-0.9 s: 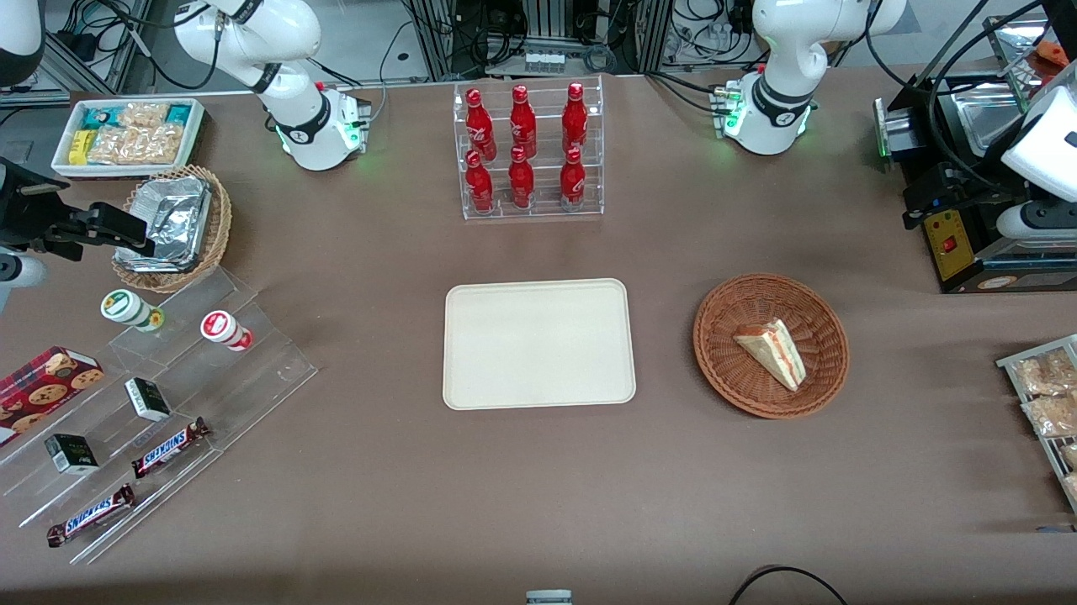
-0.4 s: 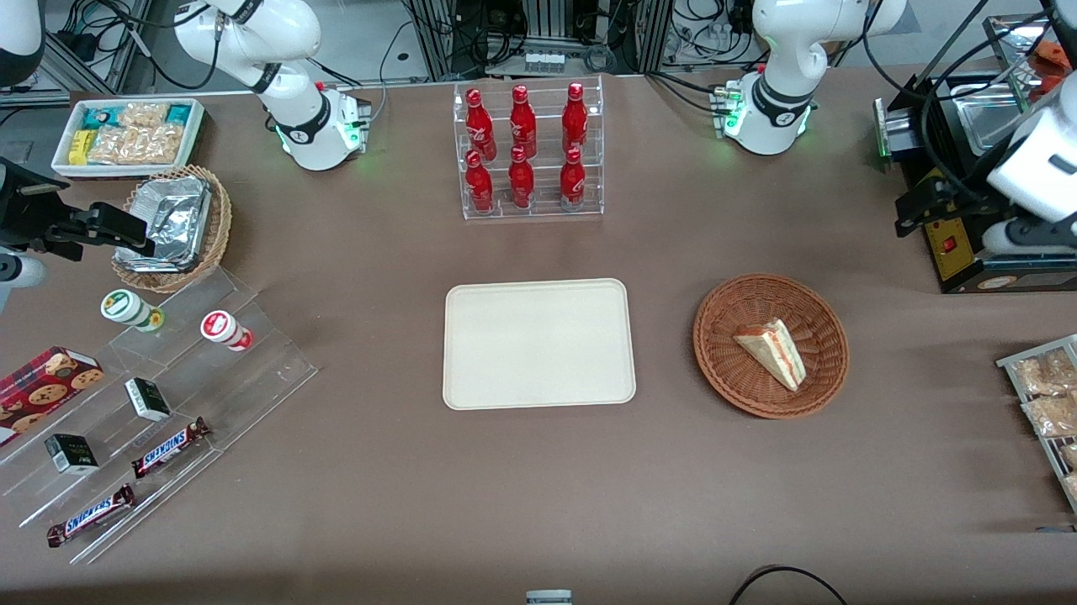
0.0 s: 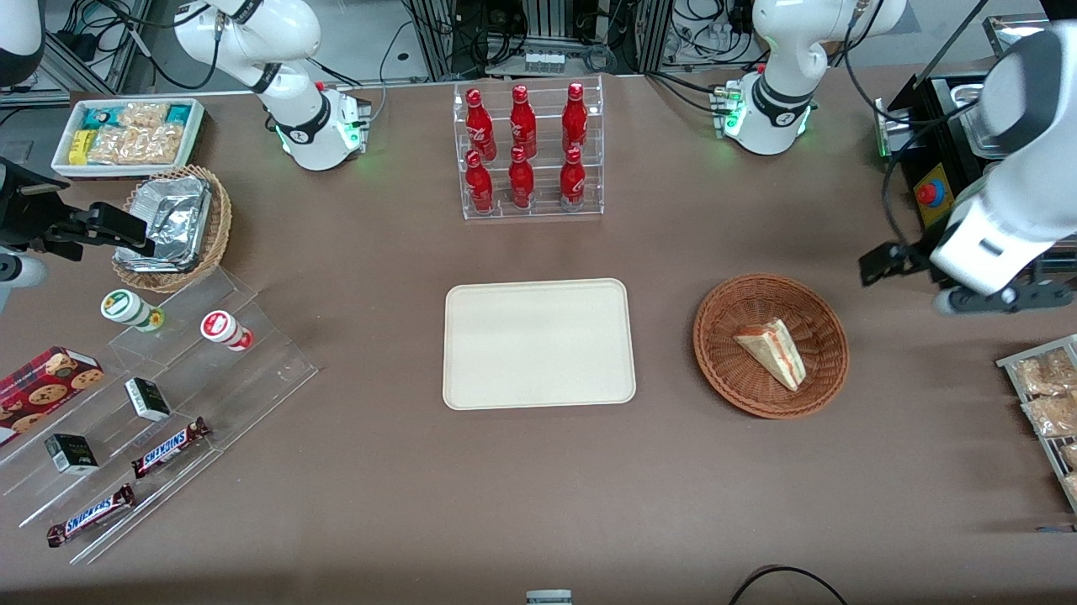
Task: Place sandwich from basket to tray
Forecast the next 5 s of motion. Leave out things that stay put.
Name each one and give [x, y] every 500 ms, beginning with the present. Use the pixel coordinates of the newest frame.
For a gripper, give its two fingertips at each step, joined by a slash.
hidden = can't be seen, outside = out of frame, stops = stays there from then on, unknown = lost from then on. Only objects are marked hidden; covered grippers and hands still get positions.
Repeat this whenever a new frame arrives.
triangular sandwich: [772, 353] [772, 353] [772, 353] [772, 353] [775, 356] [780, 360] [754, 352] [661, 340] [571, 334] [543, 332] [539, 331]
gripper: [866, 280]/[929, 276] [807, 320]/[851, 297] [767, 325]/[805, 300] [757, 340]/[793, 316] [753, 351]/[785, 328] [767, 351]/[779, 343] [774, 334]/[782, 330] [649, 310]/[658, 309] [554, 311]/[562, 311] [534, 308]/[542, 308] [526, 313]/[540, 314]

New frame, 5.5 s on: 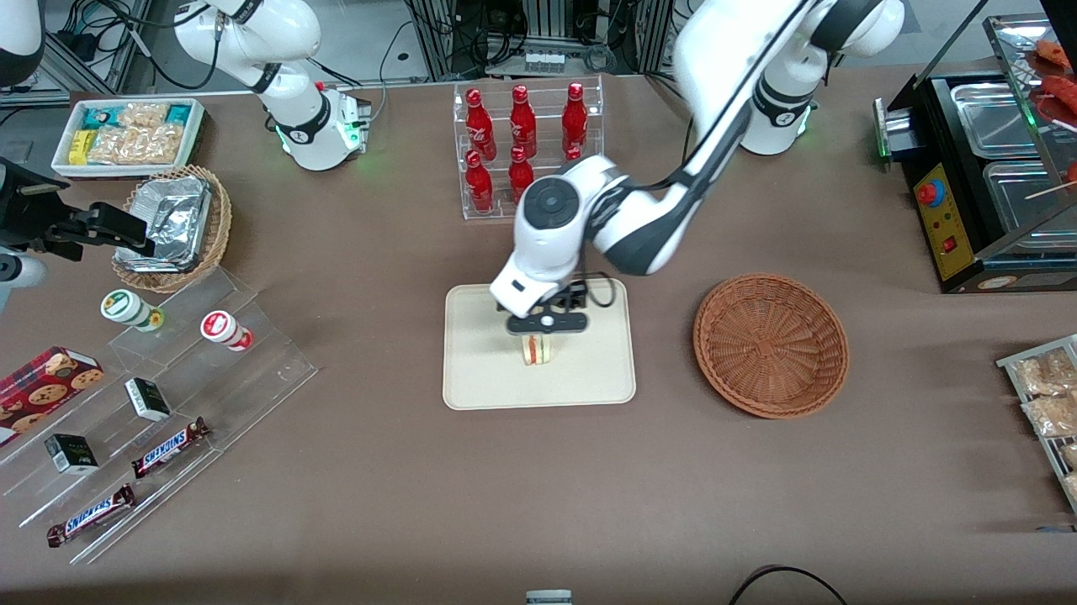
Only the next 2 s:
gripper: [515, 315]/[562, 313] [628, 321]/[684, 305] [772, 297]/[836, 283] [844, 256]/[914, 252] [912, 239]/[985, 239]

